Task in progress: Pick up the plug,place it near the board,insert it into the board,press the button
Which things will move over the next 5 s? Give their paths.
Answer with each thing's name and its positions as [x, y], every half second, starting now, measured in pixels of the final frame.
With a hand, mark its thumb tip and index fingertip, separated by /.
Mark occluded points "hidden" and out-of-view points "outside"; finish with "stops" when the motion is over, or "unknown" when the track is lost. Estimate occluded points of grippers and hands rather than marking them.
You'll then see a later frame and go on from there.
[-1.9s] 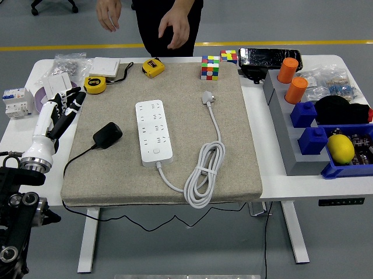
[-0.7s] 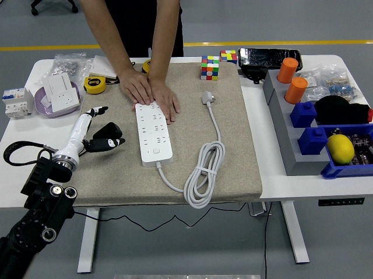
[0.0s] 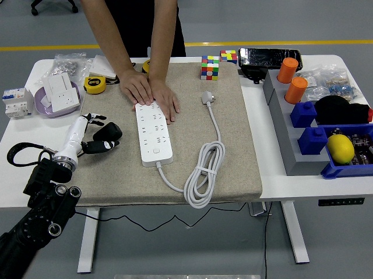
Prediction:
black power adapter plug: [108, 135] [109, 136] [112, 132] [130, 121] [136, 123] [137, 124] [139, 126] [134, 123] [134, 126] stops
black and white robot hand: [119, 142]/[106, 118] [117, 143]/[107, 125] [121, 138]/[110, 123] [137, 128]/[129, 111] [142, 130]/[137, 114] [143, 131]/[138, 115] [144, 133]/[140, 116] [139, 130]/[134, 113] [139, 134]/[134, 117] stops

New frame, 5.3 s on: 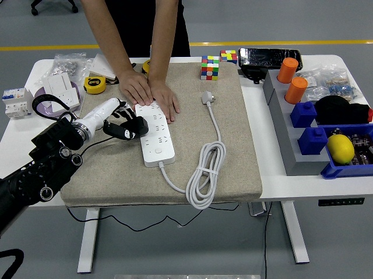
black and white robot hand: [139, 135]/[135, 117] [139, 135]/[136, 117] [139, 135]/[136, 117] [137, 136]/[135, 116] [141, 134]/[136, 109] [124, 96]/[121, 85] [130, 108]/[121, 98] [144, 129]/[129, 115] [155, 138]/[139, 120] [161, 141]/[145, 120] [167, 144]/[149, 121]

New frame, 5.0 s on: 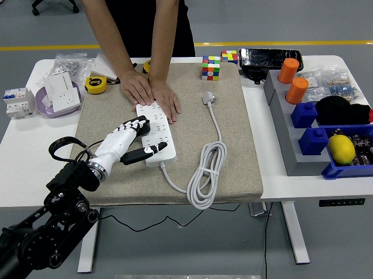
black and white robot hand: [167, 144]/[149, 121] [174, 147]/[157, 122] [180, 141]/[163, 112] [192, 149]/[180, 124] [170, 164]/[170, 143] [159, 167]/[163, 151] [156, 167]/[161, 151] [154, 167]/[160, 152] [159, 151]/[165, 135] [166, 123]/[162, 98] [154, 110]/[141, 81]

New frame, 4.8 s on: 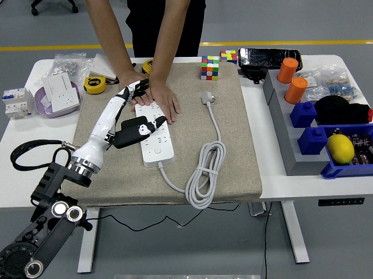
black and white robot hand: [166, 117]/[148, 80] [149, 115]/[141, 93] [157, 147]/[154, 127] [155, 161]/[158, 146] [151, 163]/[158, 151] [151, 164]/[159, 152] [151, 163]/[160, 151] [152, 140]/[158, 126] [163, 123]/[162, 110] [168, 113]/[156, 96] [157, 121]/[139, 91]

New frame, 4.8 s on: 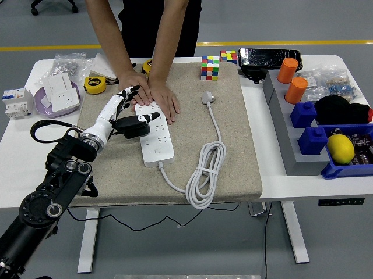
black power adapter plug: [135, 127] [135, 127] [135, 127] [135, 127] [136, 127] [135, 117] [117, 123] [114, 131] [115, 134] [114, 137] [114, 137]
black and white robot hand: [159, 114]/[139, 87] [155, 131]/[139, 97] [150, 137]/[140, 108] [142, 136]/[135, 117] [143, 137]/[135, 117] [145, 126]/[134, 107] [127, 132]/[116, 114] [124, 140]/[113, 121] [125, 143]/[115, 125] [132, 127]/[118, 115] [89, 94]/[98, 87]
human hand on the left: [149, 88]/[152, 102] [149, 88]/[152, 102] [149, 88]/[152, 102] [149, 88]/[152, 102] [149, 88]/[152, 102] [149, 88]/[152, 102] [149, 88]/[152, 102] [136, 53]/[140, 63] [112, 24]/[110, 26] outside outside
human hand on the right: [132, 110]/[170, 124] [132, 110]/[170, 124] [132, 110]/[170, 124] [132, 110]/[170, 124] [132, 110]/[170, 124] [132, 110]/[170, 124] [132, 110]/[170, 124] [132, 110]/[170, 123] [131, 86]/[169, 108] [211, 20]/[223, 28] outside

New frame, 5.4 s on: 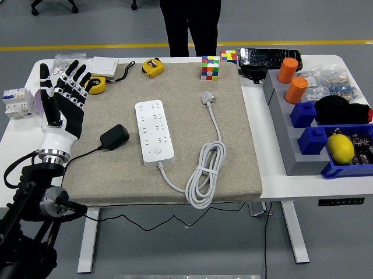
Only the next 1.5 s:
black and white robot hand: [44, 65]/[77, 61] [31, 84]/[68, 82] [33, 90]/[69, 88] [29, 94]/[59, 90]

